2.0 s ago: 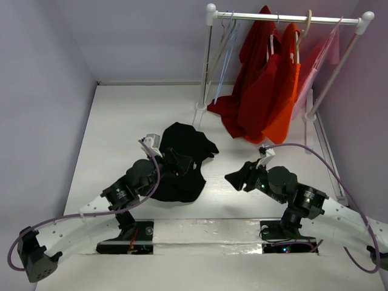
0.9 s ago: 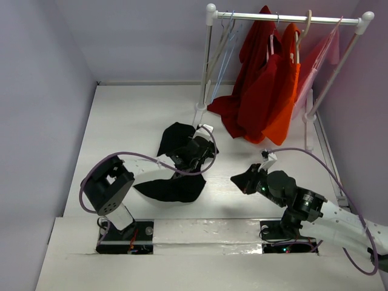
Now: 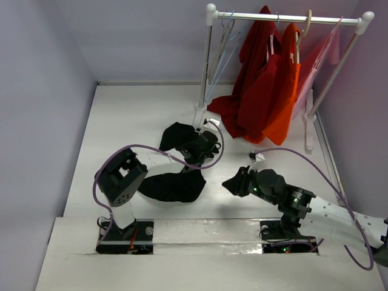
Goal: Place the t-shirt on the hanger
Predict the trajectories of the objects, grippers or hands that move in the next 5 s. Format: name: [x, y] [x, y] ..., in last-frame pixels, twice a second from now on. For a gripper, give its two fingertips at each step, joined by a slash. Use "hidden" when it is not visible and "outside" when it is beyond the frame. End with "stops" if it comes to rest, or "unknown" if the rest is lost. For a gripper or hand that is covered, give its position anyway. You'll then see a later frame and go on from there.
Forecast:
robot's left gripper: [199, 142]/[203, 144] [199, 138]/[199, 138] [198, 132]/[198, 132] [197, 134]/[197, 134] [197, 136]/[197, 136] [194, 137]/[196, 138] [189, 145]/[195, 147] [192, 145]/[197, 147] [193, 141]/[193, 141] [191, 144]/[191, 144] [199, 147]/[199, 147]
robot's right gripper: [222, 182]/[225, 181] [213, 183]/[219, 182] [207, 174]/[215, 171] [198, 150]/[205, 147] [196, 149]/[204, 147] [195, 143]/[195, 143] [200, 140]/[200, 140] [202, 139]/[202, 139] [204, 140]/[204, 140] [213, 144]/[213, 144] [222, 127]/[231, 126]

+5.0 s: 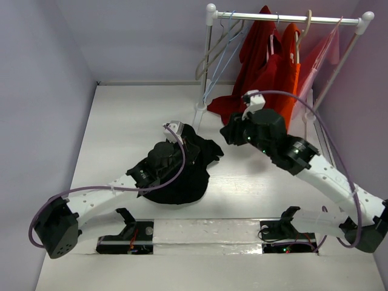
light blue wire hanger: [224, 56] [223, 56] [223, 56] [224, 56] [227, 56] [231, 52] [238, 72] [232, 118] [232, 150] [227, 160] [221, 160]
robot's left gripper: [199, 147]/[199, 147] [202, 149]/[202, 149] [203, 150]/[203, 150] [204, 150]/[204, 150] [204, 149]/[204, 149] [204, 149]/[204, 149] [203, 150]/[203, 150] [200, 143]/[200, 143] [194, 130]/[194, 130] [195, 124]/[195, 124] [195, 123]/[195, 123]
robot's right gripper: [222, 127]/[231, 126] [216, 67]/[229, 69] [219, 62]/[227, 64] [215, 61]/[222, 63] [220, 68]/[222, 68] [227, 65]/[227, 65] [234, 82]/[234, 82] [232, 128]/[232, 128] [238, 168]/[238, 168] [237, 181]/[237, 181] [232, 176]/[233, 176]

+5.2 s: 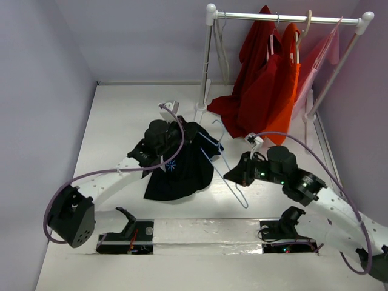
black t-shirt: [181, 161] [176, 140] [167, 136] [163, 145] [168, 142] [182, 138] [199, 137] [199, 141] [195, 147] [184, 146] [198, 124]
light blue wire hanger: [218, 159] [191, 139] [174, 128] [171, 129] [185, 124] [207, 122] [223, 125] [221, 129] [212, 133] [194, 129] [215, 109]
robot's left gripper: [197, 128]/[197, 128] [179, 116]/[179, 116] [157, 114]/[157, 114] [176, 129]/[176, 129] [172, 136]/[172, 136] [159, 130]/[171, 131] [164, 117]/[181, 118] [181, 103]/[182, 103] [180, 131]/[180, 131] [185, 143]/[185, 143] [190, 164]/[190, 164]
robot's right gripper: [223, 175]/[223, 175] [193, 159]/[193, 159] [170, 149]/[170, 149] [179, 138]/[180, 138] [185, 138]/[185, 138] [219, 141]/[219, 141] [233, 149]/[233, 149] [232, 152]/[232, 152] [221, 152]/[221, 151] [214, 147]/[214, 147] [229, 125]/[229, 125]

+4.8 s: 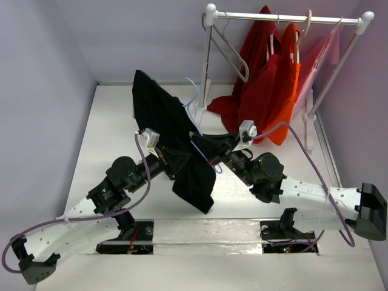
black t-shirt: [176, 139] [216, 113] [199, 128] [198, 133] [196, 138] [192, 138] [194, 140] [192, 140] stops
light blue wire hanger: [182, 119] [241, 101] [214, 115] [208, 121] [201, 126] [195, 125] [190, 126] [183, 127] stops
robot's left gripper: [191, 153]/[191, 153] [190, 162]/[191, 162] [176, 133]/[183, 136] [189, 117]/[199, 117] [189, 108]/[199, 108] [194, 107]/[199, 106] [193, 113]/[193, 113] [185, 119]/[185, 119] [181, 119]/[181, 119] [182, 120]/[182, 120] [183, 116]/[183, 116]
robot's right gripper: [196, 131]/[196, 131] [242, 123]/[242, 123] [221, 135]/[221, 135] [216, 141]/[216, 141] [212, 146]/[212, 146] [203, 146]/[203, 146] [195, 153]/[196, 152] [206, 157]/[211, 151] [205, 167]/[211, 163] [205, 171]/[205, 171] [209, 185]/[209, 185]

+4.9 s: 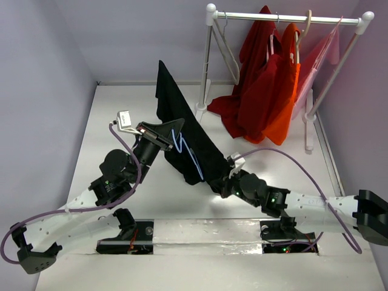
black t-shirt: [190, 136] [192, 147] [193, 158] [195, 166] [196, 168] [198, 168] [200, 168] [202, 167] [204, 165] [207, 165] [209, 167]
light blue wire hanger: [181, 126] [184, 138] [186, 150] [185, 155] [185, 155] [192, 157] [202, 158] [207, 158] [213, 157] [218, 159] [222, 162]
robot's left gripper: [182, 118]/[182, 118] [184, 111]/[184, 111] [187, 142]/[187, 142] [186, 148]/[187, 148] [188, 149]/[188, 149] [176, 134]/[185, 131] [172, 126]/[178, 125] [178, 124]/[187, 125] [187, 127]/[187, 127] [180, 123]/[180, 123] [172, 120]/[173, 120]
robot's right gripper: [210, 180]/[210, 180] [208, 190]/[208, 190] [191, 200]/[196, 197] [191, 182]/[197, 179] [187, 169]/[190, 167] [194, 170]/[194, 170] [203, 170]/[203, 170] [209, 172]/[209, 172] [216, 170]/[216, 170] [218, 174]/[218, 174] [226, 178]/[226, 178]

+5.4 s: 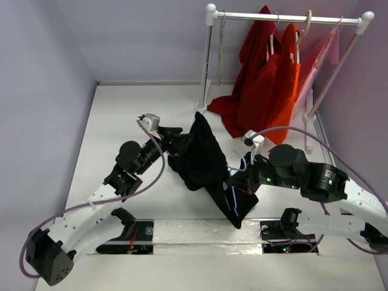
black t-shirt: [210, 170] [210, 172] [210, 171] [206, 165] [202, 160] [212, 179] [216, 155] [221, 128] [223, 110] [224, 102] [225, 99]
light blue wire hanger: [222, 165] [220, 167] [220, 166] [221, 155] [223, 140] [224, 142] [230, 106] [237, 74] [240, 54] [240, 44] [242, 39]
robot's left gripper: [183, 129]/[191, 133] [194, 126]/[200, 130] [194, 121]/[194, 121] [178, 93]/[178, 93] [167, 81]/[169, 81] [162, 99]/[167, 99] [141, 113]/[152, 115] [135, 137]/[156, 145] [136, 147]/[156, 155] stops
robot's right gripper: [226, 180]/[226, 180] [224, 182]/[224, 182] [223, 183]/[223, 183] [224, 181]/[224, 181] [227, 162]/[227, 162] [230, 162]/[230, 162] [239, 121]/[239, 121] [239, 82]/[239, 82] [240, 64]/[240, 64] [243, 54]/[243, 54] [249, 49]/[249, 49]

